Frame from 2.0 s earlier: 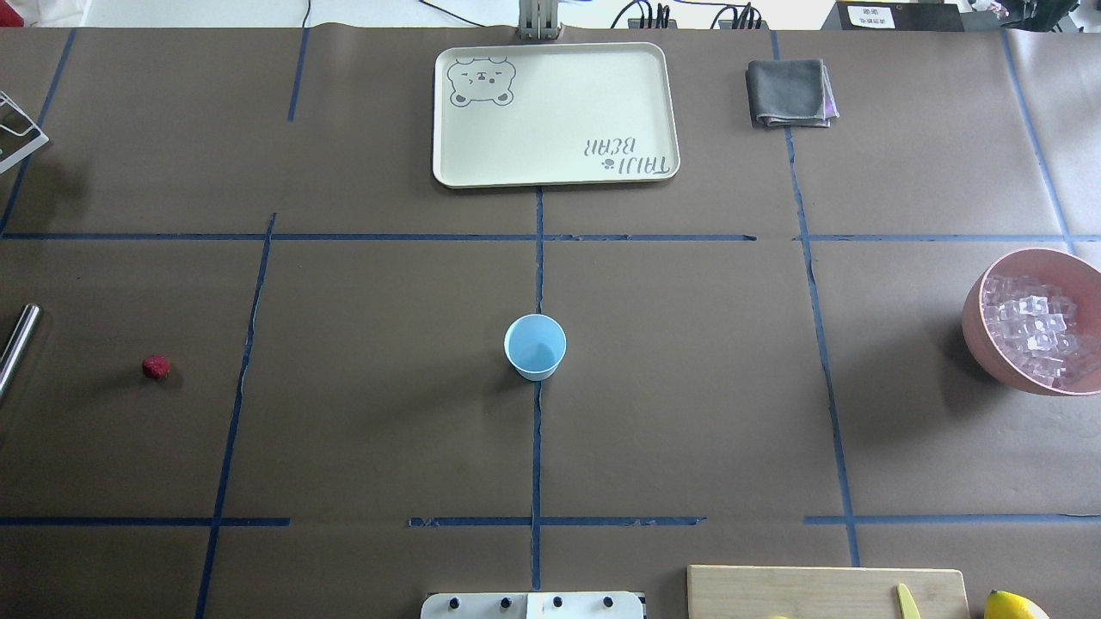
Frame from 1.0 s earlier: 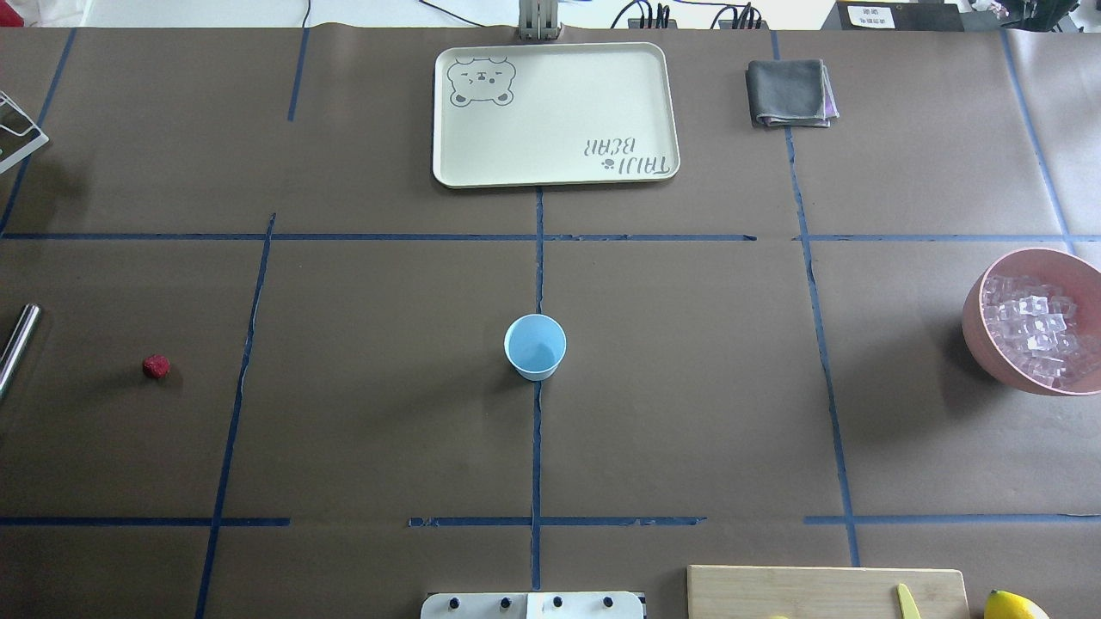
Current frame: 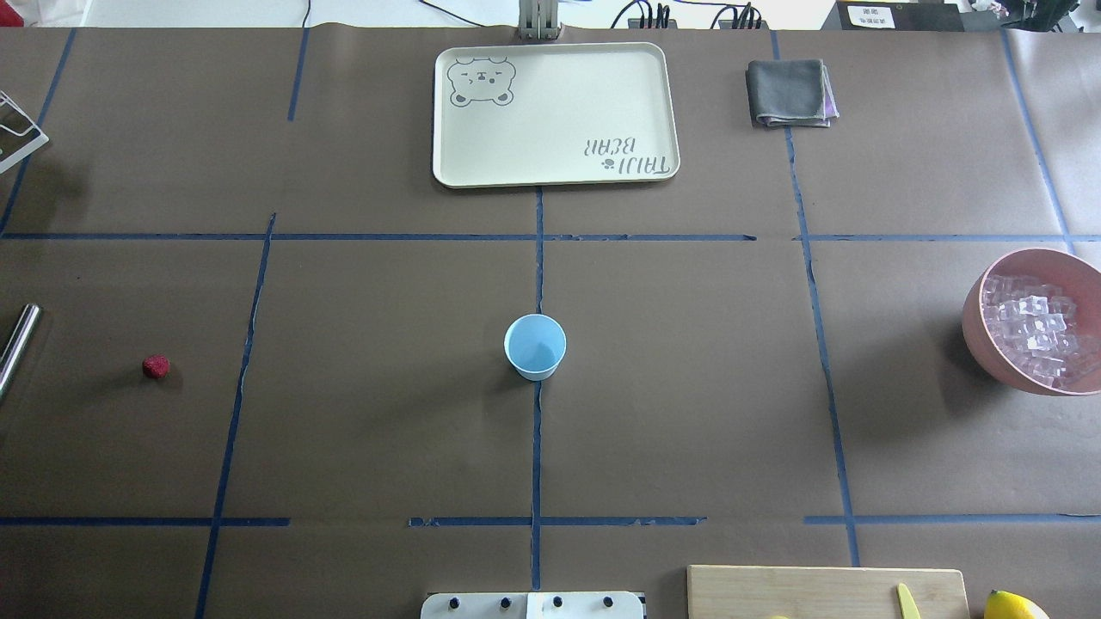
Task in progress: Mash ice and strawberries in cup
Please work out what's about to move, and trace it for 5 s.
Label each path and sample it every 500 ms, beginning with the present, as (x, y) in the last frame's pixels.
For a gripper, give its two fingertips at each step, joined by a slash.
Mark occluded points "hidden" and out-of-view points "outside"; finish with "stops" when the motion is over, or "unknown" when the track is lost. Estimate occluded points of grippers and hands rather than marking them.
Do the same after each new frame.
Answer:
clear ice cube: (1039, 347) (1039, 347) (1039, 347) (1039, 347) (1039, 347) (1039, 347) (1042, 347) (1033, 337) (966, 317) (805, 302) (649, 313)
robot's right gripper: (1099, 294)/outside (1010, 295)/(1070, 312) (1010, 307)/(1067, 325) (1021, 320)/(1078, 339) (1018, 336)/(1075, 355) (1020, 342)/(1054, 353) (1027, 339)/(1053, 347) (1026, 331)/(1045, 337) (959, 304)/(977, 310) (786, 296)/(802, 304) (621, 302)/(639, 311)

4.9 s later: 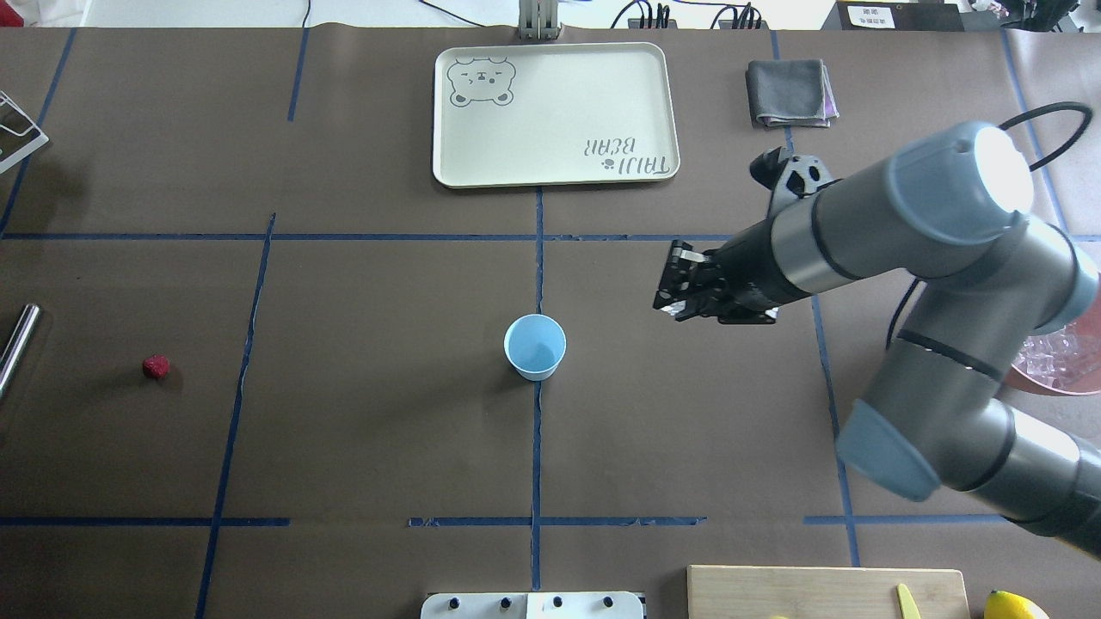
clear ice cube: (673, 309) (559, 326) (537, 341) (535, 356) stops
robot's right gripper: (657, 301)/(675, 310) (538, 316)/(556, 326) (525, 331)/(543, 341) (520, 307)/(579, 338) (707, 257)/(770, 285) (934, 270)/(997, 275) (1038, 290)/(1098, 285) (1034, 309)/(1093, 303) (1031, 325)/(1090, 319) (1027, 332)/(1084, 325) (1035, 331)/(1059, 328)

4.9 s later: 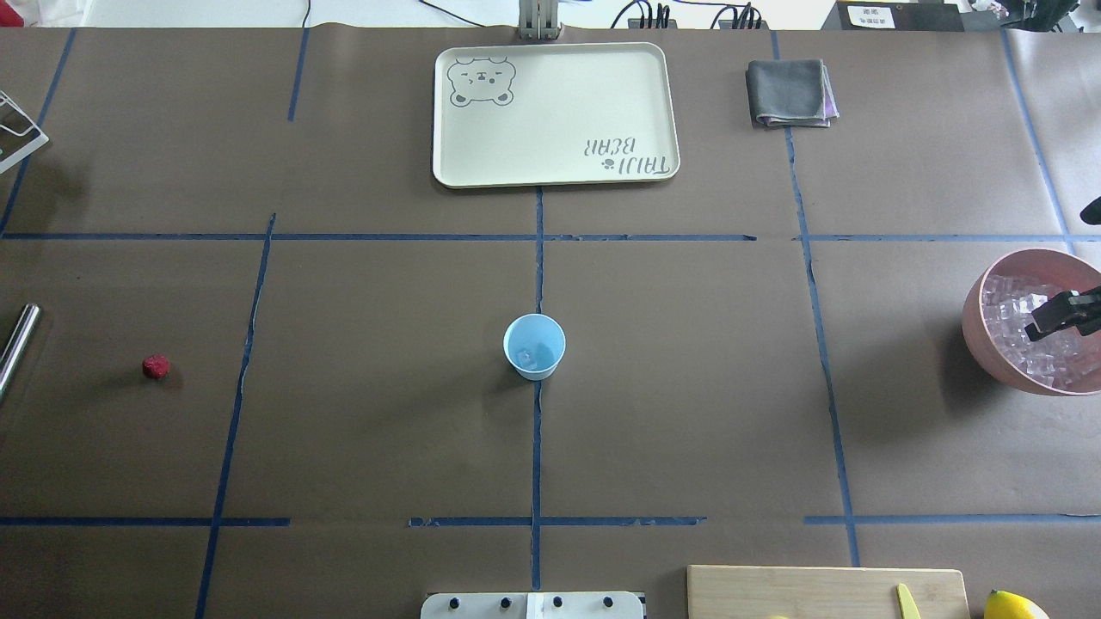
clear ice cube: (1041, 332) (936, 331) (831, 331) (726, 330) (569, 345) (527, 346) (530, 349) stops
robot's right gripper: (1032, 332)/(1066, 328) (1032, 321)/(1050, 319) (959, 310)/(978, 310) (723, 323)/(744, 328) (547, 344)/(568, 351) (508, 335)/(528, 343) (496, 334)/(540, 350) (578, 301)/(645, 325) (770, 282)/(837, 294) (891, 271)/(957, 270) (985, 263)/(1047, 255)

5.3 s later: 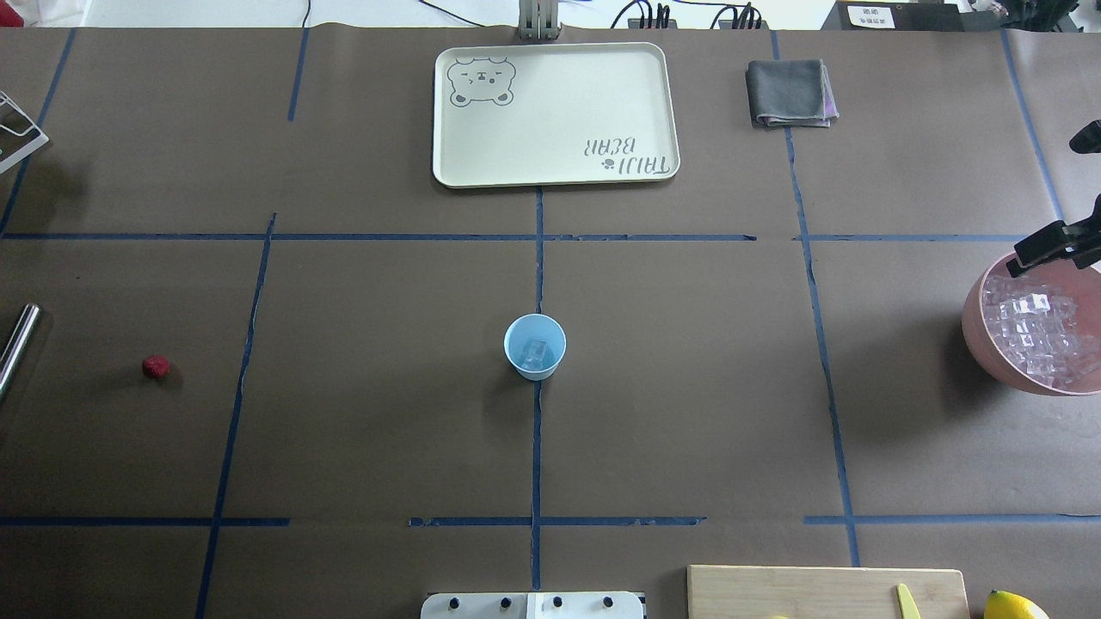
clear ice cube: (1030, 306) (1030, 306) (1030, 306) (1030, 306) (1026, 309) (996, 302) (959, 292) (826, 304) (675, 319) (532, 334) (532, 350)
robot's right gripper: (1011, 270)/(1072, 261) (1024, 284)/(1085, 277) (1019, 295)/(1080, 289) (1007, 303)/(1065, 297) (1010, 303)/(1032, 301) (1005, 290)/(1023, 288) (890, 279)/(909, 281) (672, 313)/(692, 318) (542, 318)/(562, 325) (522, 322)/(540, 330) (510, 316)/(559, 335)

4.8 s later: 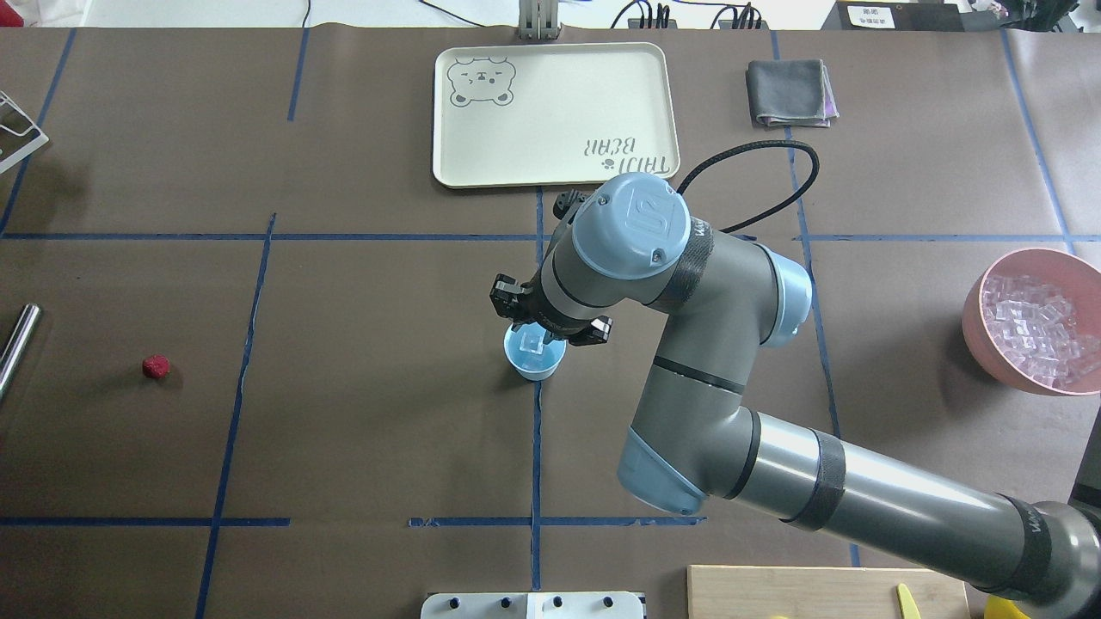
red strawberry: (157, 366) (157, 366) (157, 366) (157, 366) (157, 366) (158, 367) (161, 367) (180, 359) (257, 329) (359, 318) (473, 340)
robot's left gripper: outside outside outside/(64, 337) (109, 338)/(171, 340) (128, 357)/(190, 357) (133, 367)/(194, 366) (143, 367)/(192, 367) (170, 363)/(192, 363) (290, 312)/(311, 308) (476, 343)/(497, 337) (531, 351)/(553, 345)
robot's right gripper: (518, 323)/(545, 333) (529, 302)/(596, 329) (682, 250)/(750, 277) (793, 250)/(863, 271) (806, 252)/(876, 273) (806, 252)/(876, 273) (807, 252)/(877, 273) (807, 252)/(877, 273) (810, 250)/(879, 271) (826, 253)/(896, 274) (832, 254)/(903, 276)

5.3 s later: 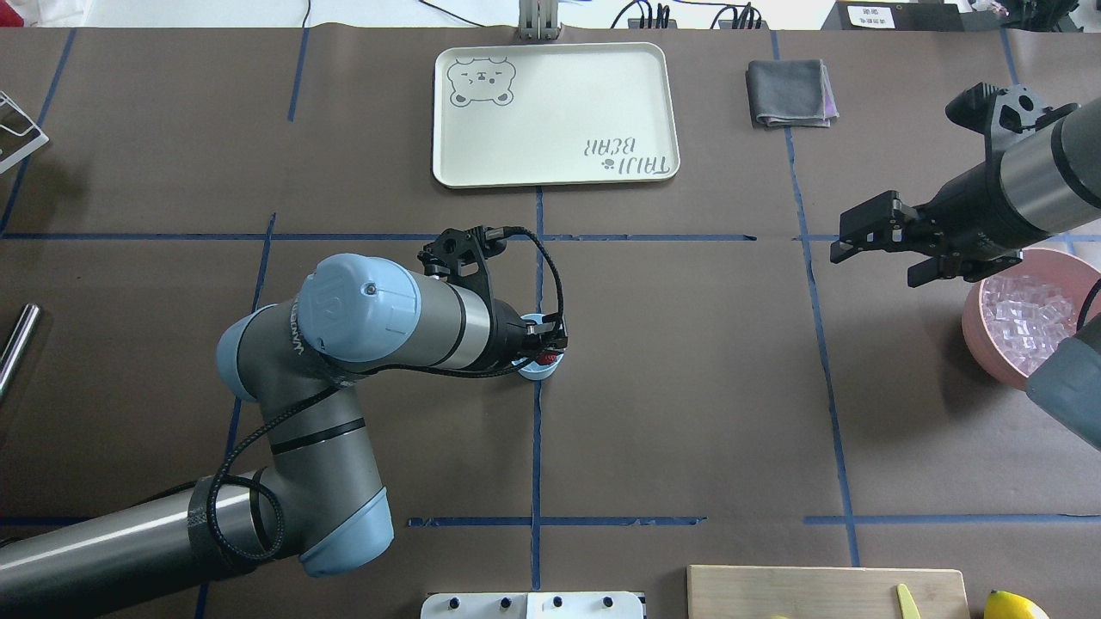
robot's left gripper: (539, 350)/(561, 345) (537, 345)/(561, 339) (502, 320)/(559, 305) (345, 247)/(398, 241) (135, 274)/(186, 282) (25, 302)/(82, 311) outside/(49, 344) outside/(51, 350) outside/(51, 350) (5, 352)/(44, 354) (7, 355)/(41, 356)
robot's right gripper: (833, 255)/(904, 276) (833, 255)/(904, 277) (835, 253)/(906, 275) (864, 252)/(935, 270) (871, 253)/(942, 269) (883, 247)/(954, 264) stops

